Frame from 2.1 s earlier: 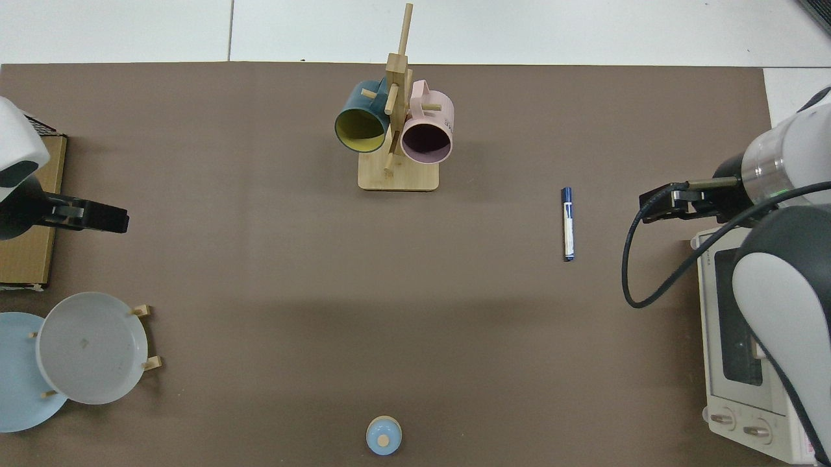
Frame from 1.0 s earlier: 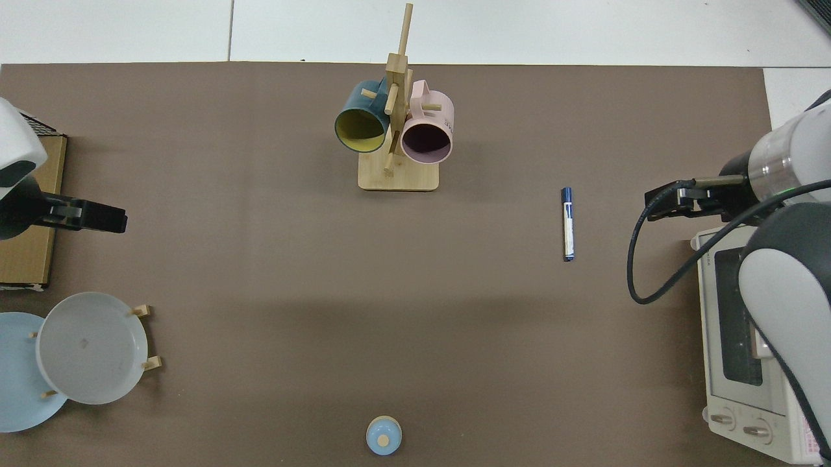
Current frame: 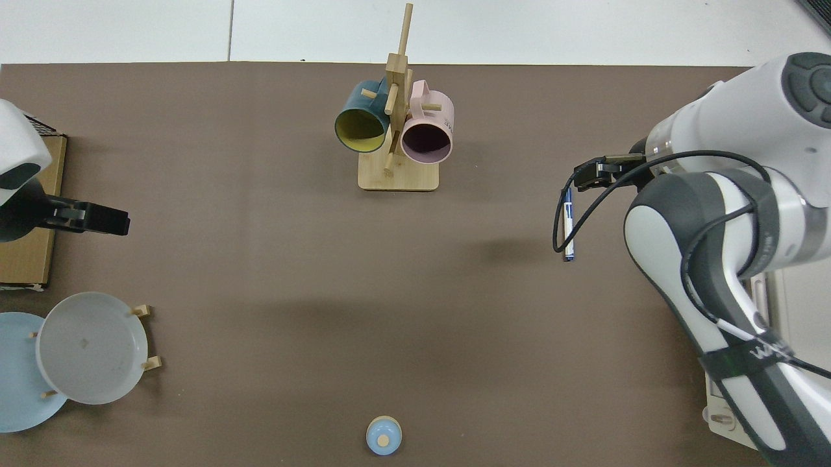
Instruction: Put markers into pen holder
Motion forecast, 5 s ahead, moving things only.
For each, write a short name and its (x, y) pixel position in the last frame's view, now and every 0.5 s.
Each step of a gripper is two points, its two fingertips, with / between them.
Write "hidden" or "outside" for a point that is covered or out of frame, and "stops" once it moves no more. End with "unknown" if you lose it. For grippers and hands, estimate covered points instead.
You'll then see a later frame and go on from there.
blue and white marker: (567, 224) (567, 224) (567, 224) (567, 224) (567, 224) (564, 224) (540, 240) (532, 244) (444, 256) (397, 266) (385, 267)
robot's left gripper: (124, 228)/(54, 220) (125, 228)/(55, 220) (125, 228)/(56, 220) (126, 228)/(57, 221) (126, 229)/(57, 221) (127, 228)/(57, 220) (127, 233)/(61, 213) (132, 247)/(85, 201) (169, 275)/(140, 224) (244, 295)/(216, 239) (343, 316)/(306, 263)
robot's right gripper: (633, 187)/(579, 186) (595, 187)/(547, 187) (586, 196)/(542, 194) (583, 200)/(546, 198) (568, 197)/(560, 197) (562, 195)/(553, 195) (548, 206)/(538, 205) (508, 219)/(498, 214) (460, 235)/(451, 227) (431, 244)/(424, 234) (420, 250)/(414, 240)

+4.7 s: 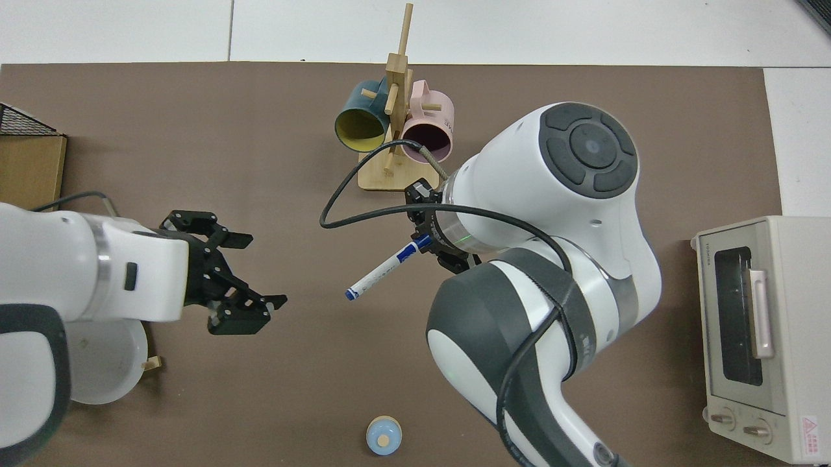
blue and white marker: (388, 267) (383, 266) (376, 273) (374, 277) (371, 278) (353, 268) (320, 268) (253, 267) (181, 262) (46, 229) hidden
robot's left gripper: (300, 303)/(267, 248) (366, 318)/(326, 267) (374, 315)/(342, 276) (363, 297)/(355, 288) (355, 295)/(347, 286) (336, 288)/(328, 280) (310, 288)/(302, 280) (237, 293)/(230, 284) (128, 278)/(121, 268) outside outside
robot's right gripper: (422, 249)/(415, 239) (418, 252)/(412, 242) (414, 258)/(408, 248) (412, 262)/(406, 251) (427, 276)/(393, 230) (558, 235)/(505, 202) (666, 210)/(600, 203) (685, 207)/(617, 209) (722, 228)/(651, 230) (732, 228)/(661, 228) (735, 228)/(664, 227)

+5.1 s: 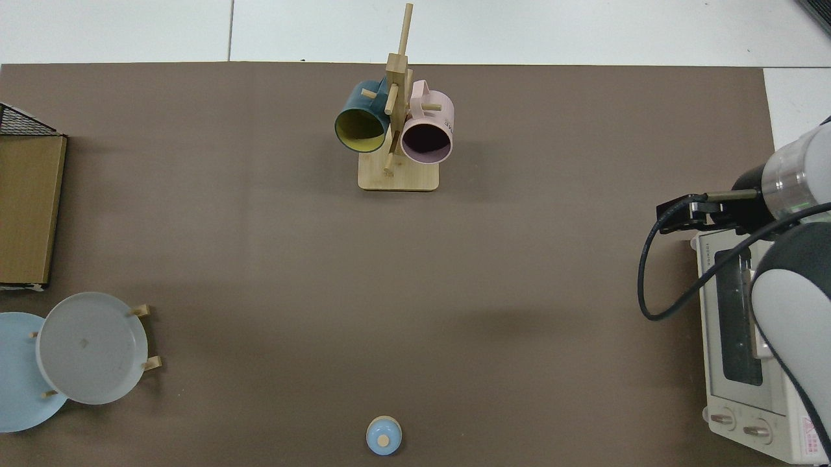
robot's left gripper: outside outside outside outside outside outside outside (97, 213)/(30, 181) (156, 205)/(86, 204) (155, 211)/(83, 211) (149, 210)/(78, 211)

